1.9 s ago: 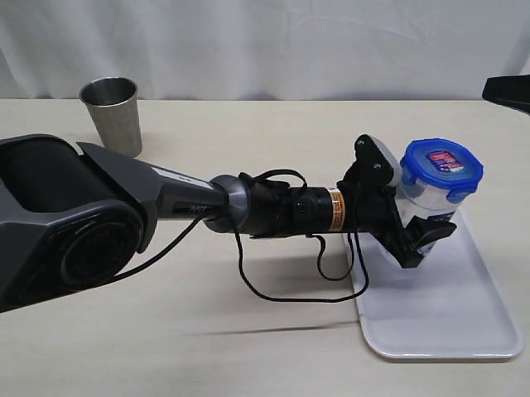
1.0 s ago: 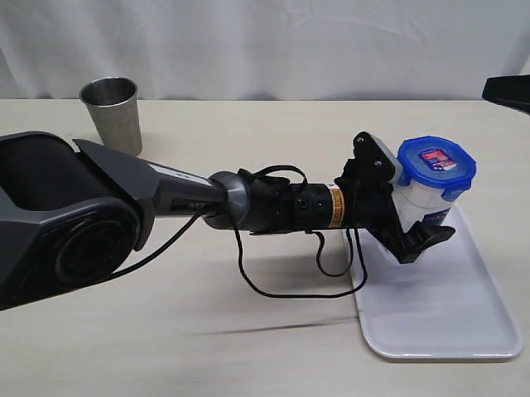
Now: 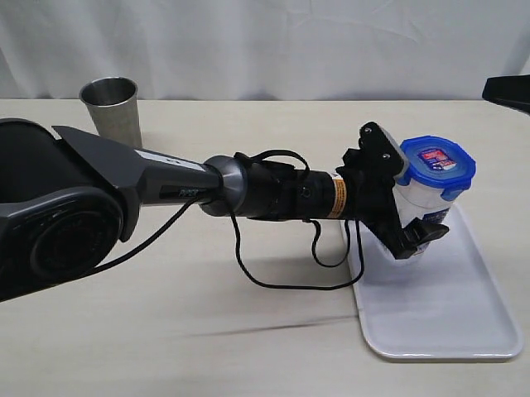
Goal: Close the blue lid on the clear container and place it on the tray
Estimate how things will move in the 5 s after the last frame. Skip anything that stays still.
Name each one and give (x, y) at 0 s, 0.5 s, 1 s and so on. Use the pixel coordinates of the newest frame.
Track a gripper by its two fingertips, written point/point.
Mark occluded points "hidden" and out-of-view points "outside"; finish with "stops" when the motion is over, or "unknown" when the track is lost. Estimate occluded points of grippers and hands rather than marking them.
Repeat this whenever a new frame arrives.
robot's left gripper: (404, 174)/(442, 230) (387, 179)/(423, 232) (380, 195)/(410, 248) (355, 173)/(384, 223) (353, 156)/(385, 203) (343, 152)/(374, 197) (352, 125)/(363, 139) (312, 88)/(314, 89) (183, 28)/(185, 30) outside outside
robot's right gripper: (487, 90)/(488, 90) (487, 90)/(488, 90) (484, 98)/(485, 98) (484, 98)/(485, 98) (484, 98)/(485, 98) (484, 98)/(485, 98) (484, 98)/(485, 98) (495, 75)/(497, 75) (520, 51)/(522, 50) outside outside

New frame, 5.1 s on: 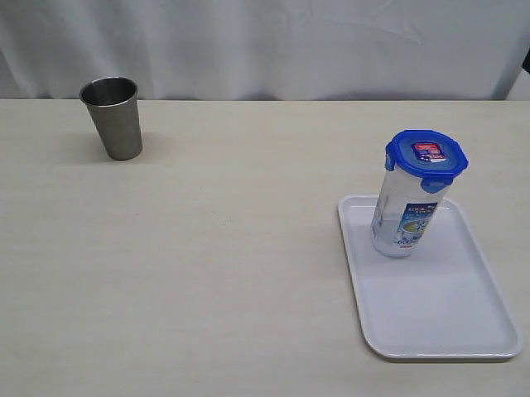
robot's left gripper: outside outside outside outside/(0, 54) outside outside outside outside outside outside outside

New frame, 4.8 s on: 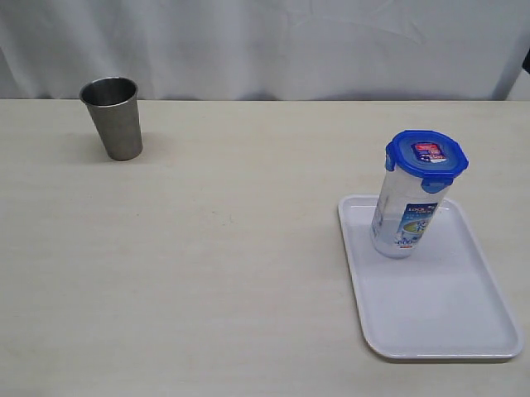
robot's right gripper: outside outside (528, 52)/outside (515, 33)/(519, 29) outside outside outside outside outside outside outside

